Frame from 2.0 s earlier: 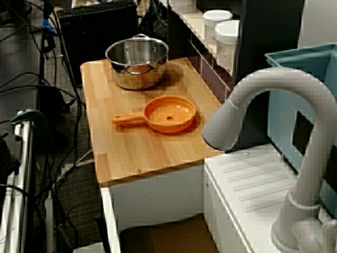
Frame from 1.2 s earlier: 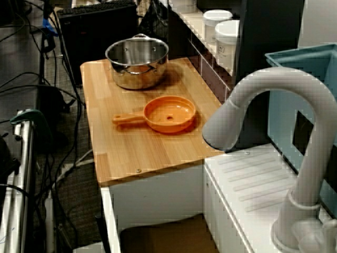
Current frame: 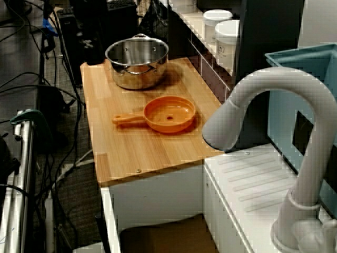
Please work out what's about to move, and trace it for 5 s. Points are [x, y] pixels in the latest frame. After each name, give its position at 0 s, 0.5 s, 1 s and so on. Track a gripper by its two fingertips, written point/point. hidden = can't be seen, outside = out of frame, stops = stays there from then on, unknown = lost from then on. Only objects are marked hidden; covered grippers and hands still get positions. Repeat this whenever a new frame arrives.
black robot gripper: [95, 64]/[96, 51] [119, 68]/[118, 55] [122, 61]/[121, 49] [109, 84]/[109, 69] [110, 103]/[108, 86] [122, 111]/[119, 94] [125, 115]/[122, 98] [126, 123]/[123, 105] [127, 132]/[124, 114] [127, 129]/[125, 118] [125, 123]/[124, 115]

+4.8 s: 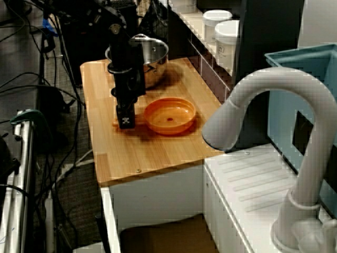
orange frying pan: [163, 117] [158, 107] [151, 90] [145, 72] [143, 57] [140, 41] [138, 33] [137, 37] [135, 40] [143, 50] [146, 52]
black robot gripper: [127, 128]/[126, 120] [122, 117]/[121, 109] [113, 101]/[112, 93] [105, 83]/[105, 75] [101, 67]/[101, 59] [97, 50]/[97, 43] [95, 40]/[97, 33] [97, 40]/[101, 34] [98, 40]/[105, 34] [109, 40]/[118, 36] [117, 38]/[127, 34]

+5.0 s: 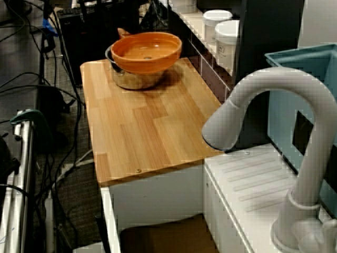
orange frying pan: [146, 52] [143, 51] [143, 51] [146, 52] [146, 46] [145, 41] [148, 36] [155, 37] [157, 45] [146, 44] [134, 44]
black robot gripper: [117, 38]/[127, 34] [119, 36]/[130, 33] [121, 36]/[132, 32] [121, 38]/[132, 33] [119, 36]/[128, 30] [117, 35]/[125, 28] [117, 33]/[125, 25] [119, 36]/[127, 29] [114, 45]/[118, 38] [104, 45]/[107, 39] [95, 44]/[96, 39]

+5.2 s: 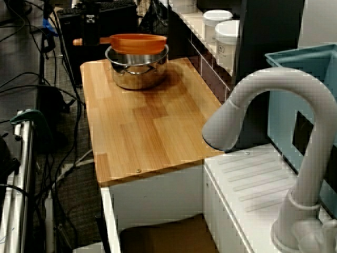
orange frying pan: [130, 43] [118, 26] [115, 7] [116, 2] [118, 4] [124, 15] [135, 44] [142, 68] [145, 86] [147, 102] [144, 106]
black robot gripper: [91, 44]/[92, 39] [78, 27]/[81, 24] [76, 9]/[78, 7] [79, 2]/[81, 1] [81, 3]/[83, 2] [85, 19]/[87, 16] [94, 51]/[95, 45] [101, 76]/[102, 68] [106, 95]/[106, 86] [110, 110]/[109, 102] [108, 114]/[108, 105]

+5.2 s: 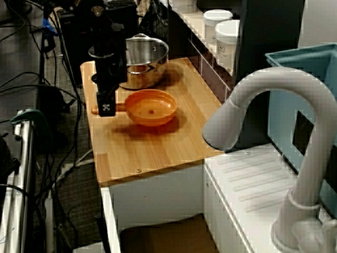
orange frying pan: [143, 108] [140, 113] [138, 116] [138, 116] [138, 116] [138, 116] [138, 116] [138, 116] [138, 116] [136, 113] [131, 102]
black robot gripper: [107, 115]/[107, 106] [103, 115]/[103, 101] [108, 116]/[108, 99] [126, 120]/[124, 102] [137, 127]/[135, 108] [142, 131]/[140, 112] [145, 132]/[143, 114] [146, 135]/[143, 117] [145, 134]/[143, 120] [143, 128]/[142, 121] [137, 115]/[136, 107]

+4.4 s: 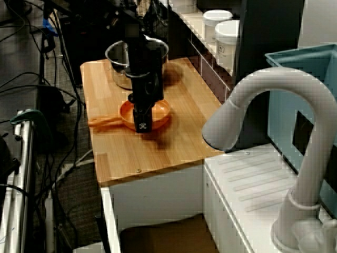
orange frying pan: [137, 115] [132, 104] [126, 87] [122, 72] [122, 64] [127, 60] [131, 59] [136, 59] [139, 60] [138, 62] [133, 62]
black robot gripper: [144, 131]/[143, 124] [138, 117]/[137, 110] [132, 98]/[131, 91] [124, 78]/[124, 72] [121, 65]/[122, 60] [122, 58]/[124, 54] [125, 58]/[127, 55] [123, 66]/[128, 62] [121, 72]/[126, 67] [120, 80]/[126, 74] [120, 83]/[125, 77]

